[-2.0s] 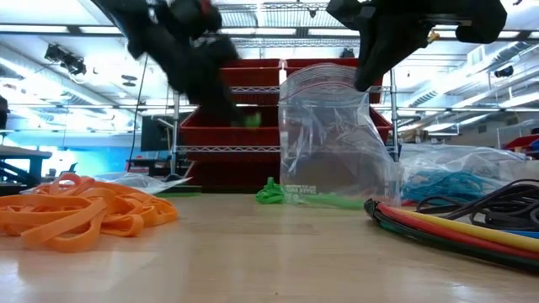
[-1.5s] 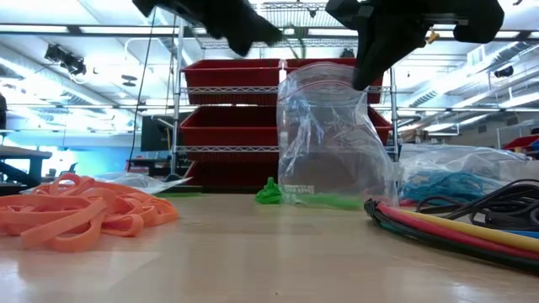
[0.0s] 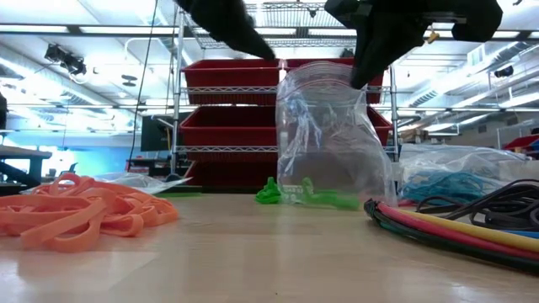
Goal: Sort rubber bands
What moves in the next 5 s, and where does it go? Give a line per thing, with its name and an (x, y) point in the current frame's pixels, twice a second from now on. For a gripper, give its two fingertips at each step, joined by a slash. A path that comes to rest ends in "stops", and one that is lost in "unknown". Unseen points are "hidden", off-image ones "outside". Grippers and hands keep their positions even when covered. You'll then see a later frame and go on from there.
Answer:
robot's left gripper: (273, 58)/(270, 54) (253, 124)/(251, 122) (258, 198)/(260, 196) (261, 195)/(261, 195) (258, 149)/(258, 149) (264, 193)/(265, 192) (268, 190)/(268, 190) (270, 186)/(273, 183) (270, 193)/(273, 191) (272, 199)/(272, 198) (260, 160)/(260, 159)
robot's right gripper: (354, 87)/(354, 87) (367, 93)/(367, 93) (365, 91)/(365, 91) (368, 90)/(368, 90) (367, 89)/(367, 89) stops

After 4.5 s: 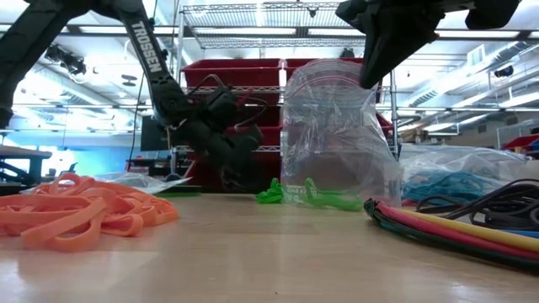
green rubber band: (271, 194) (271, 194) (270, 196) (269, 196) (265, 131) (282, 66) (305, 68) (317, 94) (341, 152) (352, 181) (348, 180)
robot's left gripper: (272, 199)/(272, 198) (260, 160)/(260, 159) (257, 192)/(255, 195) (259, 203)/(259, 203) (243, 139)/(243, 139) (268, 56)/(268, 56) (303, 65)/(303, 65) (308, 73)/(300, 67) (279, 65)/(273, 63) (248, 159)/(242, 160) (265, 210)/(265, 212)

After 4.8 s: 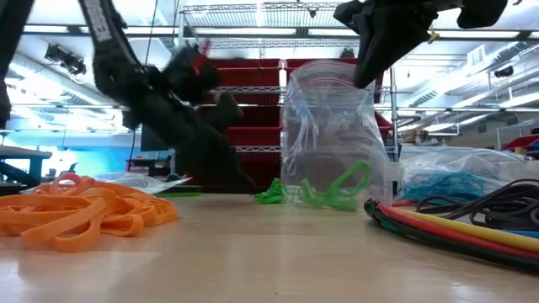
green rubber band: (275, 190) (278, 189) (278, 108) (282, 61) (294, 66) (259, 174) (263, 194) (264, 195) (266, 176) (275, 126) (284, 76)
robot's left gripper: (257, 191)/(256, 192) (260, 203)/(260, 203) (250, 117)/(249, 117) (271, 42)/(271, 42) (281, 72)/(281, 72) (246, 167)/(246, 168) (247, 191)/(247, 193) (248, 191)/(247, 195) (245, 195)/(244, 195) (244, 176)/(244, 176) (275, 60)/(275, 60)

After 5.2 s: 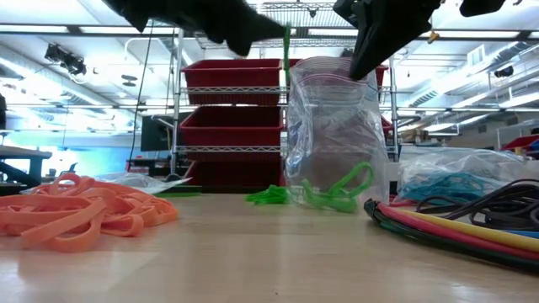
green rubber band: (351, 180) (351, 180) (351, 180) (363, 186) (360, 189) (359, 189) (356, 189) (352, 189) stops
green rubber band: (287, 56) (300, 46) (307, 85) (320, 185) (315, 186) stops
robot's left gripper: (285, 30)/(285, 30) (300, 17)/(300, 17) (301, 67)/(298, 56) (286, 88)/(283, 80) (269, 88)/(269, 87) (242, 155)/(244, 159) (248, 189)/(251, 195) (250, 195)/(252, 200) (254, 200)/(255, 204) (250, 209)/(252, 211) (252, 211)/(252, 211)
robot's right gripper: (353, 77)/(353, 77) (352, 77)/(352, 77) (352, 77)/(352, 77) (352, 77)/(352, 77) (351, 76)/(351, 76) (345, 76)/(345, 76) (340, 72)/(340, 72) stops

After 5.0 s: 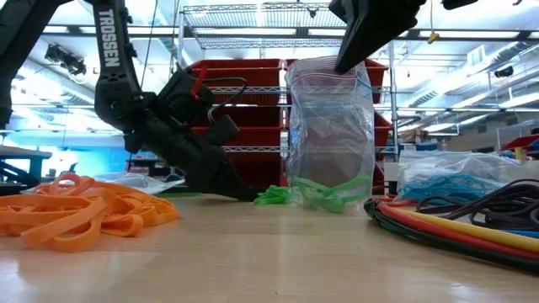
clear zip bag: (331, 136) (331, 136) (330, 136) (329, 135) (327, 135) (327, 135) (327, 135) (322, 135) stops
green rubber band: (349, 189) (349, 189) (349, 189) (349, 189) (345, 189) (345, 189) (345, 189) (341, 191) stops
green rubber band: (268, 199) (259, 181) (300, 79) (313, 68) (317, 93) (317, 159) (317, 185) (311, 185) stops
robot's left gripper: (252, 211)/(252, 211) (255, 175)/(255, 175) (283, 23)/(283, 23) (305, 64)/(305, 64) (310, 71)/(305, 59) (279, 84)/(271, 76) (247, 124)/(245, 123) (255, 161)/(260, 161) (251, 191)/(257, 192) (256, 202)/(262, 205) (261, 210)/(262, 210)
robot's right gripper: (338, 71)/(338, 71) (338, 71)/(338, 71) (336, 68)/(336, 68) (336, 69)/(336, 69) (334, 68)/(334, 68) (333, 67)/(333, 67) (333, 67)/(333, 67) (327, 66)/(327, 66) stops

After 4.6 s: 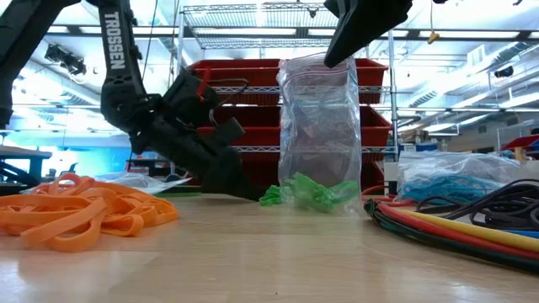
green rubber band: (275, 198) (275, 198) (280, 140) (262, 133) (284, 86) (297, 40) (312, 83) (312, 98) (312, 113) (311, 119) (309, 119)
green rubber band: (277, 194) (277, 194) (276, 158) (264, 167) (256, 197) (256, 197) (256, 197) (256, 197) (256, 197) (260, 197) (267, 199)
robot's left gripper: (257, 204)/(262, 206) (261, 210)/(262, 210) (267, 128)/(267, 128) (249, 123)/(249, 123) (268, 76)/(268, 76) (279, 36)/(279, 36) (287, 62)/(287, 61) (287, 80)/(282, 66) (266, 93)/(265, 85) (244, 161)/(244, 165) (254, 211)/(255, 215)

